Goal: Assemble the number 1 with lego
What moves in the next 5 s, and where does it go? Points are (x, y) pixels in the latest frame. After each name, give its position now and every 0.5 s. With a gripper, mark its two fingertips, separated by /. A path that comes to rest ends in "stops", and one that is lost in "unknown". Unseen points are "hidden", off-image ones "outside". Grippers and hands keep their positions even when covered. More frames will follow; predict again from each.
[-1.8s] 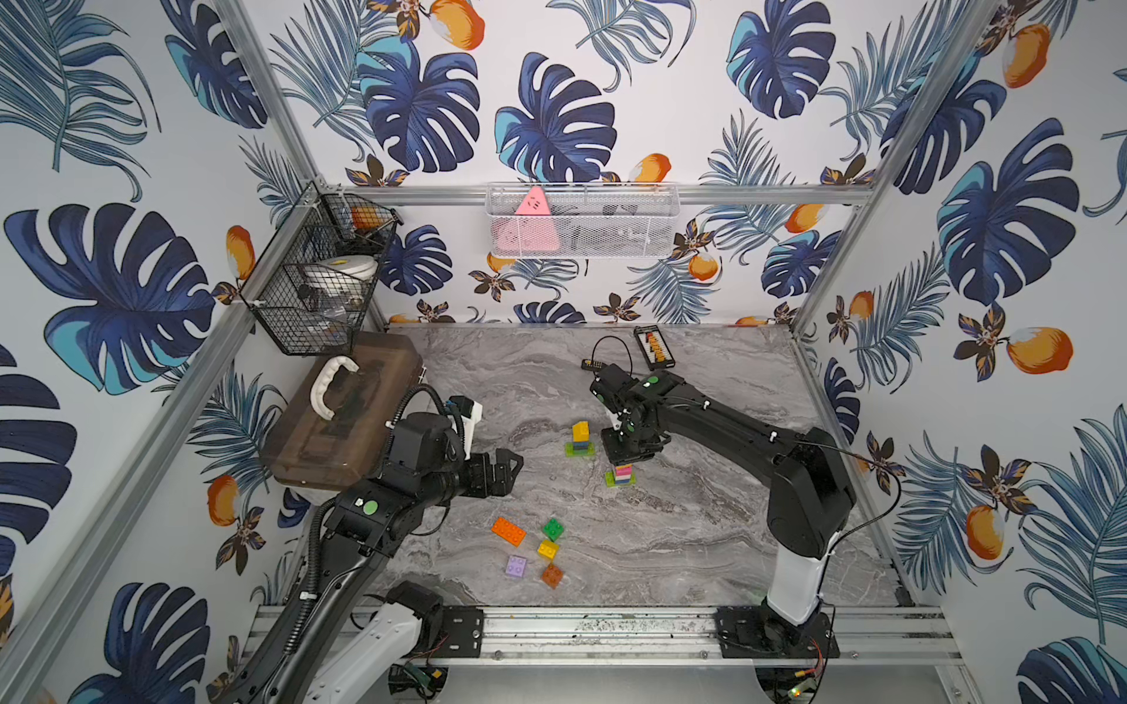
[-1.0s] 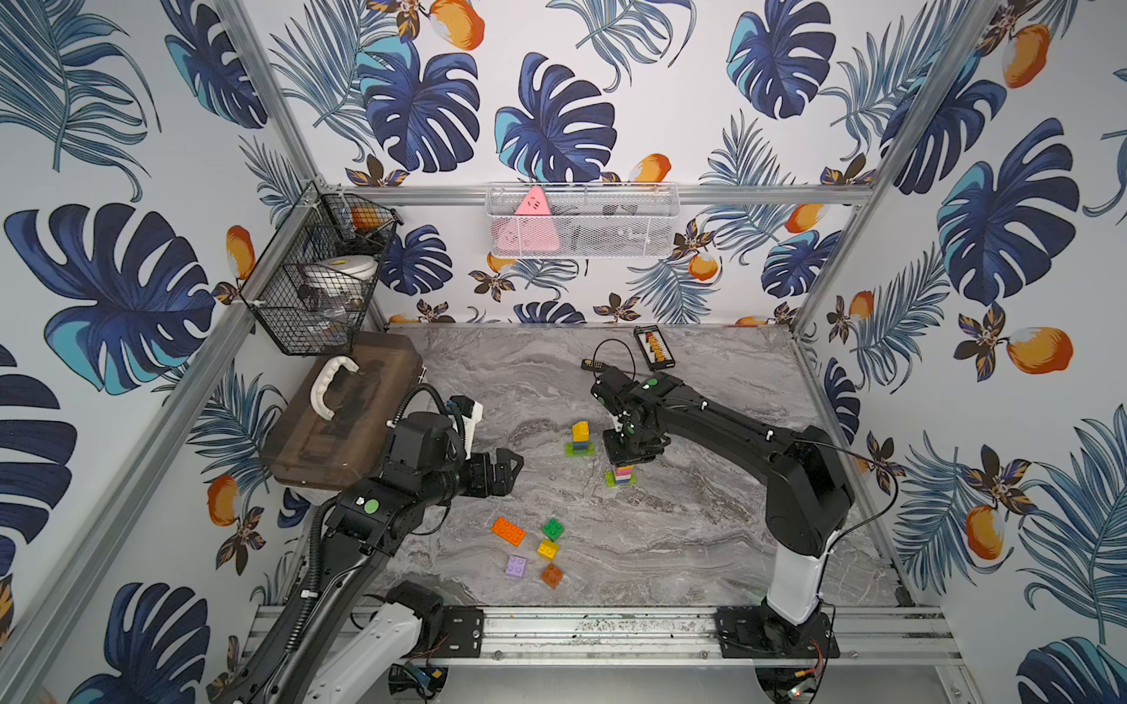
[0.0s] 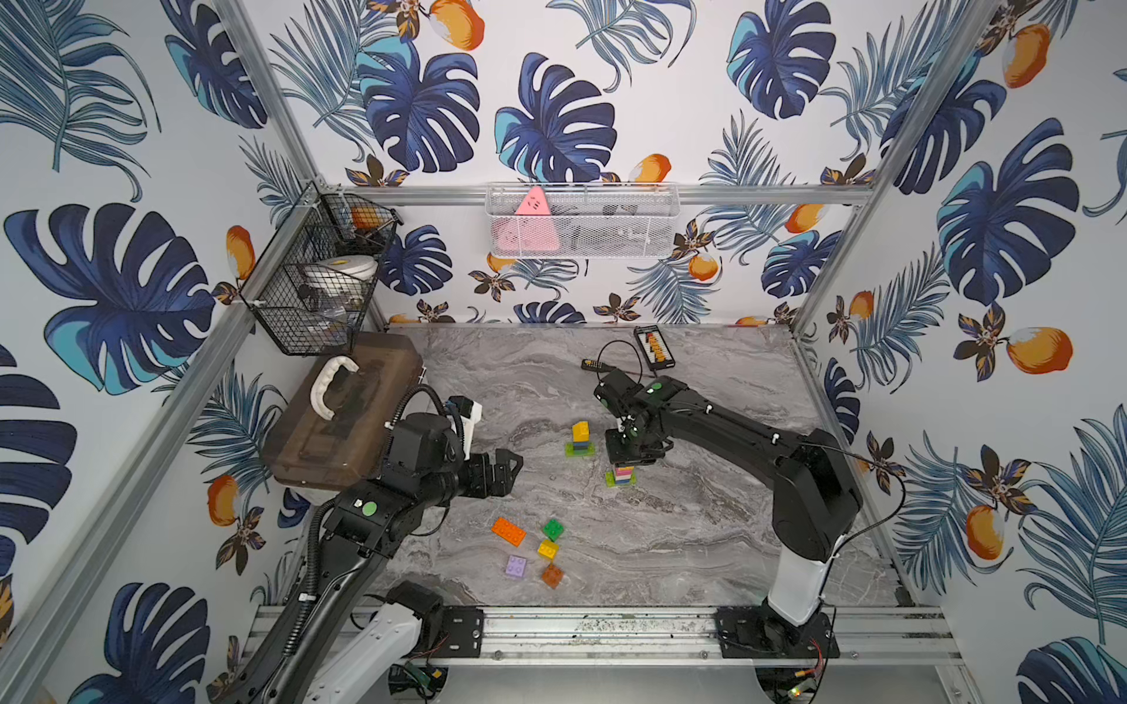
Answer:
multicolour lego stack with yellow top and green base: (620, 470) (620, 470) (620, 470) (623, 463) (626, 456) (629, 449) stops
robot's left gripper: (478, 458)/(522, 461) (478, 458)/(522, 461) (477, 458)/(522, 461) (477, 458)/(521, 461) (477, 458)/(522, 461) (477, 458)/(522, 461) (477, 458)/(522, 461) (477, 458)/(522, 461) (488, 511)/(532, 499) (474, 535)/(521, 524) (483, 535)/(530, 522)
robot's right gripper: (618, 463)/(633, 462) (618, 462)/(631, 461) (617, 464)/(631, 462) (616, 464)/(629, 461) (619, 458)/(633, 456) (624, 441)/(638, 441) (620, 437)/(638, 438) (618, 420)/(652, 423) (662, 436)/(710, 448) (652, 445)/(696, 456) (647, 446)/(689, 455)

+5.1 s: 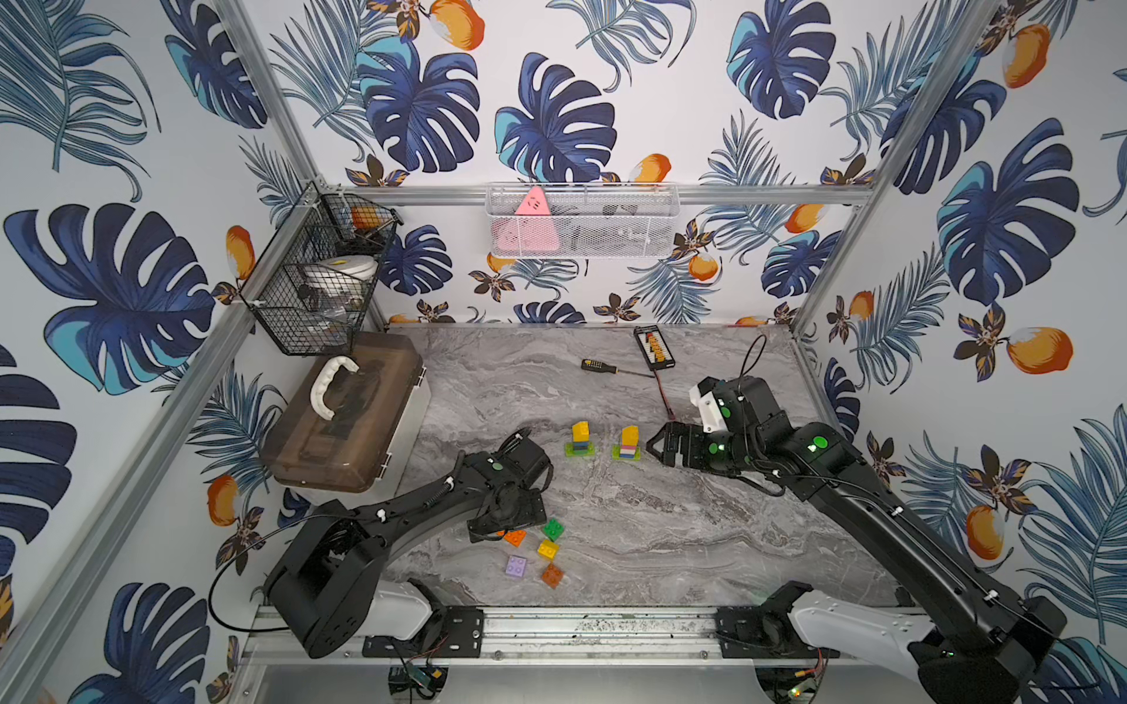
long orange lego brick: (507, 530) hidden (507, 533) (509, 535) (511, 532) (552, 518) (632, 522) (662, 533) stops
robot's left gripper: (487, 531)/(533, 518) (483, 549)/(526, 542) (491, 535)/(532, 530) (497, 532)/(531, 528) (509, 525)/(526, 523) (534, 488)/(551, 491) (633, 509)/(645, 523) (660, 517)/(675, 546) (632, 476)/(662, 519) (510, 450)/(559, 482) (477, 464)/(527, 494)
robot's right gripper: (648, 446)/(689, 455) (648, 445)/(689, 454) (649, 445)/(691, 454) (651, 444)/(694, 453) (651, 441)/(694, 450) (660, 432)/(705, 441) (711, 429)/(758, 446) (723, 432)/(770, 453) (726, 458)/(777, 475) (664, 558)/(698, 571) (635, 542)/(668, 555)

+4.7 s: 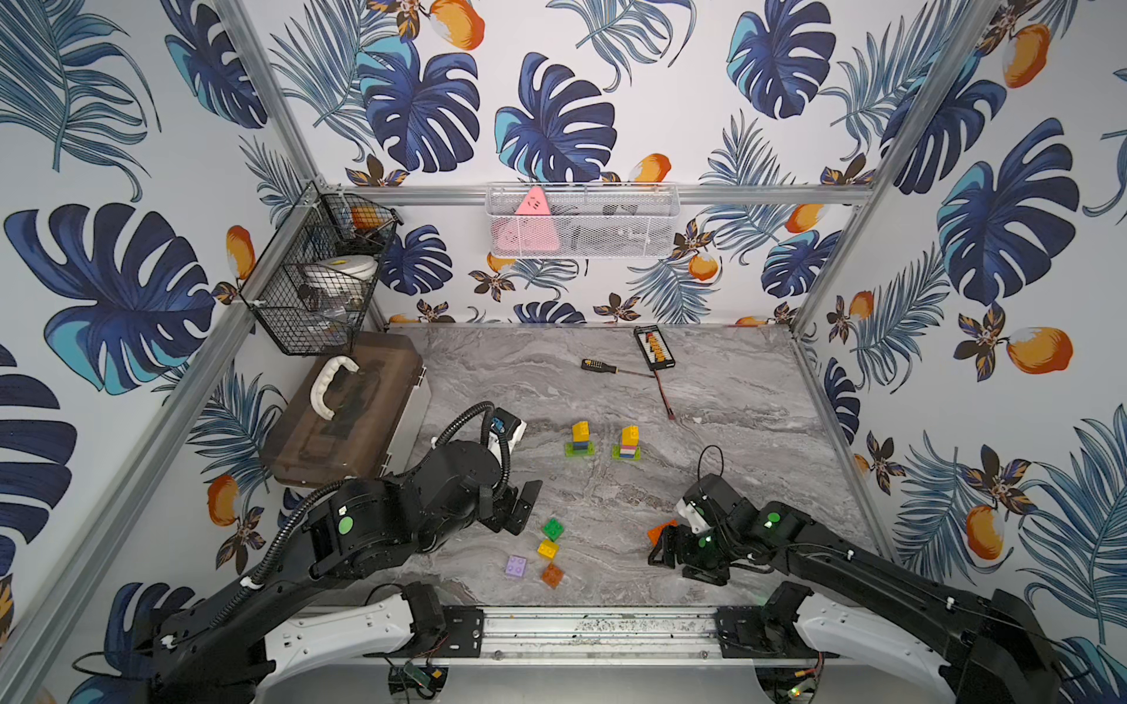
green square lego brick: (553, 528) (553, 528) (553, 528) (553, 528) hidden hidden hidden hidden (667, 520) stops
robot's left gripper: (490, 454)/(540, 485) (477, 467)/(526, 496) (481, 466)/(529, 496) (456, 462)/(507, 487) (447, 460)/(500, 483) (446, 460)/(500, 482) (450, 460)/(503, 483) (459, 463)/(511, 488) stops
robot's right gripper: (649, 561)/(682, 574) (627, 527)/(660, 538) (587, 528)/(624, 526) (553, 532)/(579, 516) (543, 537)/(564, 521) (548, 533)/(565, 521) (575, 503)/(589, 497) (658, 505)/(674, 505) (657, 517)/(672, 519) stops

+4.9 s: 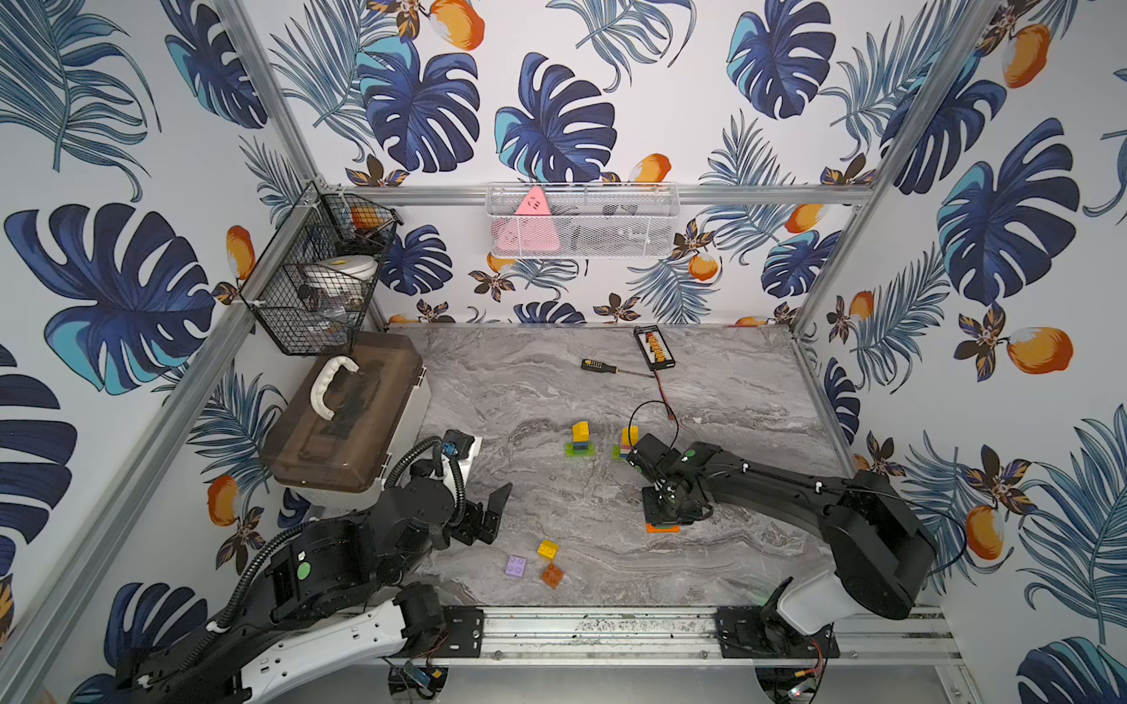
robot's right gripper: (655, 519)/(670, 518) (653, 524)/(669, 523) (657, 524)/(672, 523) (652, 529)/(667, 527) (651, 529)/(666, 526) (653, 525)/(668, 523) (652, 527)/(667, 526) (656, 533)/(671, 531) (658, 540)/(673, 539) (652, 543)/(667, 541) (648, 531)/(664, 529)

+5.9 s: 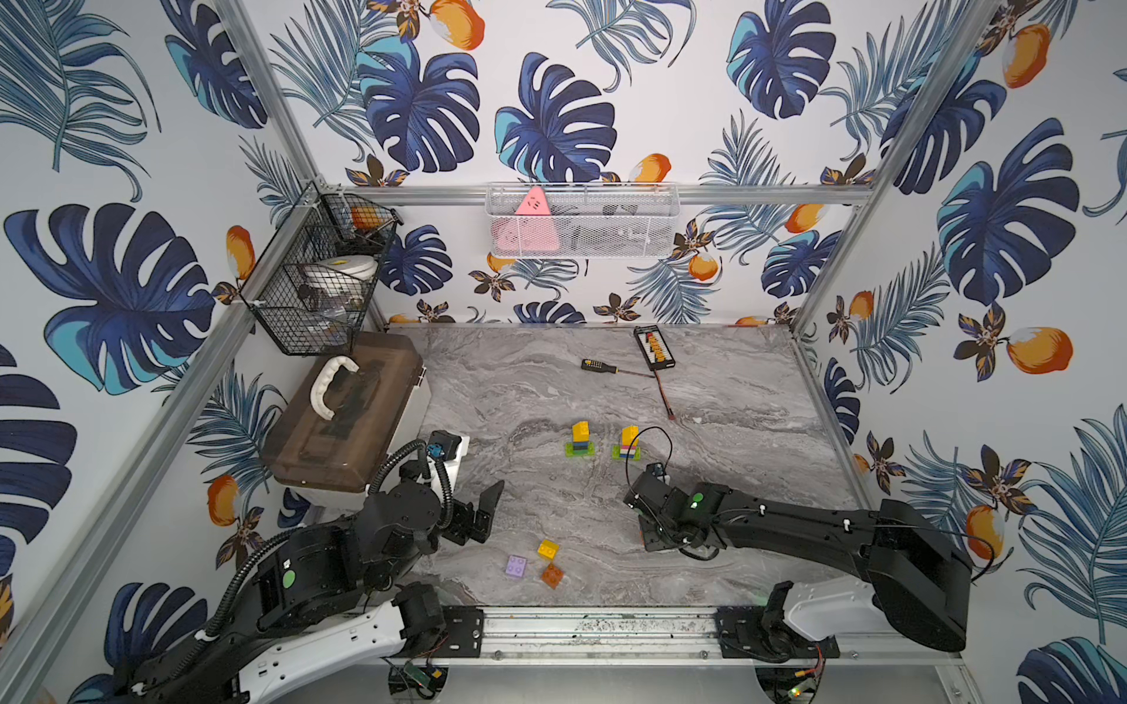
robot's right gripper: (650, 532)/(665, 529) (648, 528)/(663, 526) (640, 516)/(662, 514) (600, 525)/(631, 519) (553, 572)/(581, 553) (561, 591)/(580, 566) (545, 593)/(563, 569) (552, 581)/(566, 564) (588, 540)/(603, 533) (648, 508)/(665, 506) (681, 518)/(698, 519)

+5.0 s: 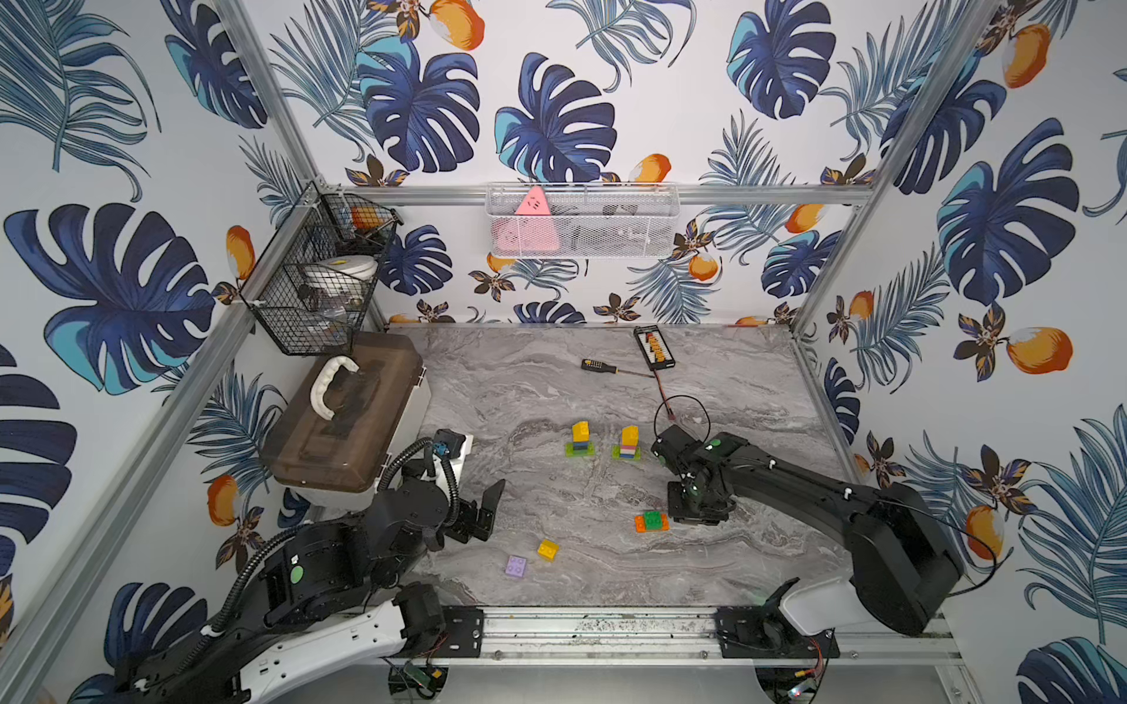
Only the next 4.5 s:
robot's right gripper: (681, 518)/(698, 519) (676, 517)/(699, 520) (676, 511)/(699, 514) (680, 514)/(698, 517) (683, 511)/(697, 514) (658, 509)/(674, 509) (648, 517)/(664, 515) stops

